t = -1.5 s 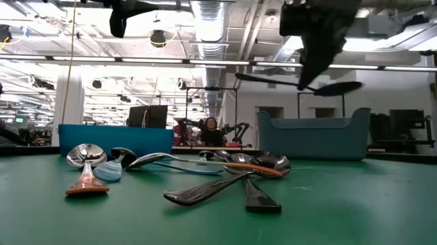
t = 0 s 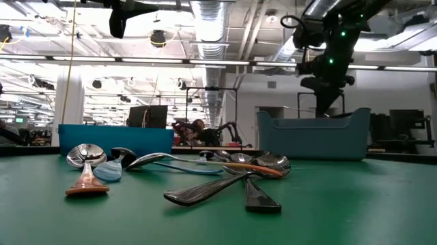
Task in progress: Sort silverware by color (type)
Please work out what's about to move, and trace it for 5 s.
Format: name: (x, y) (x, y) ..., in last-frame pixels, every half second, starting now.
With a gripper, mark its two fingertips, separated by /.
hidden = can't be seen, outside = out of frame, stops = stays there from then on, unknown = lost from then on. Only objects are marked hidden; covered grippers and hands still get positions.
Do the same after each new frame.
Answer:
robot's left gripper: (159, 8)/outside (158, 9)/outside (158, 9)/outside (158, 10)/outside (158, 10)/outside (158, 10)/outside (158, 10)/outside (157, 9)/outside (148, 19)/(147, 6) (150, 28)/(147, 16) (179, 76)/(184, 67)
robot's right gripper: (317, 113)/(318, 113) (313, 120)/(314, 120) (313, 124)/(313, 124) (315, 135)/(316, 134) (314, 136)/(317, 136) (307, 130)/(310, 130) (285, 99)/(289, 100) (277, 61)/(278, 67) (320, 55)/(318, 62) (323, 65)/(321, 73) (316, 71)/(315, 80)

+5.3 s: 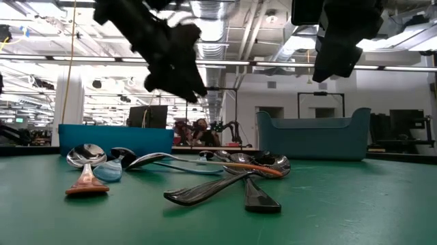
blue-handled spoon: (212, 157) (212, 157) (212, 157) (212, 157) (209, 157) (208, 157) (208, 157) (208, 157) (208, 157) (200, 157) hidden
robot's left gripper: (196, 102)/(205, 97) (202, 145)/(215, 143) (206, 168)/(218, 167) (209, 172)/(209, 172) (217, 134)/(217, 134) (211, 129)/(213, 129) (206, 133)/(215, 129) (198, 145)/(210, 142) (194, 164)/(205, 163) (197, 165)/(197, 165) (210, 110)/(210, 110)
robot's right gripper: (317, 71)/(315, 80) (325, 68)/(322, 78) (334, 65)/(332, 76) (333, 65)/(331, 76) (322, 68)/(321, 78) (321, 69)/(320, 78) (322, 68)/(321, 77) (320, 65)/(318, 74) (321, 65)/(319, 74) (315, 63)/(313, 72) (298, 69)/(297, 76)

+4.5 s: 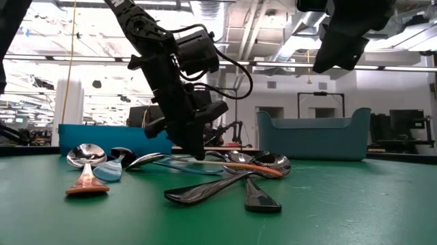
blue-handled spoon: (200, 157) hidden hidden hidden hidden hidden hidden hidden hidden hidden (265, 75)
robot's left gripper: (197, 165)/(197, 165) (210, 110)/(210, 110) (209, 23)/(209, 23) outside outside outside outside outside (229, 13)/(229, 8) (225, 48)/(226, 29) (210, 72)/(214, 54)
robot's right gripper: (315, 63)/(313, 72) (298, 69)/(297, 76) (265, 57)/(265, 60) (245, 25)/(246, 26) (234, 1)/(235, 2) outside (233, 0)/(233, 1) (237, 8)/(237, 8) (241, 16)/(241, 17) (253, 34)/(253, 35) (301, 68)/(301, 69)

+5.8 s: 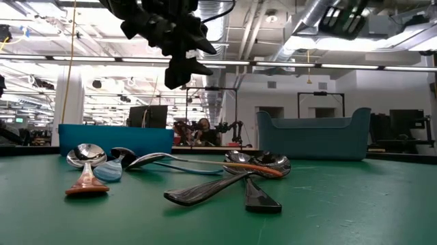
robot's left gripper: (210, 71)/(213, 53) (209, 76)/(213, 59) (209, 80)/(213, 65) (209, 80)/(213, 65) (208, 80)/(213, 65) (208, 82)/(213, 69) stops

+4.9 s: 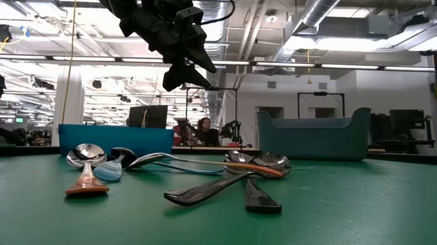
robot's left gripper: (208, 84)/(213, 71) (208, 84)/(213, 72) (208, 84)/(213, 72) (208, 85)/(213, 72) (208, 47)/(210, 30) outside outside outside outside outside outside
robot's right gripper: outside outside outside outside (267, 42)/(267, 53) (246, 113)/(254, 120) (251, 100)/(261, 103) (258, 107)/(270, 110) (236, 107)/(249, 113) (227, 101)/(239, 107) (209, 82)/(216, 87)

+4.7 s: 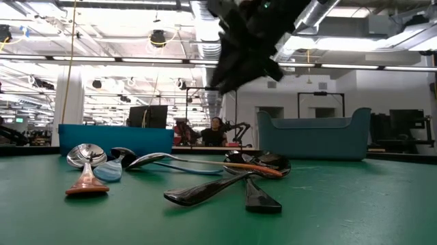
robot's right gripper: (210, 86)/(220, 93) (215, 88)/(219, 92) (219, 113)/(225, 116) (214, 101)/(218, 106) (185, 54)/(191, 68) (190, 37)/(200, 55) (210, 65)/(218, 78) (203, 69)/(210, 79) (192, 80)/(203, 91) (163, 105)/(179, 111) (161, 135)/(178, 137)

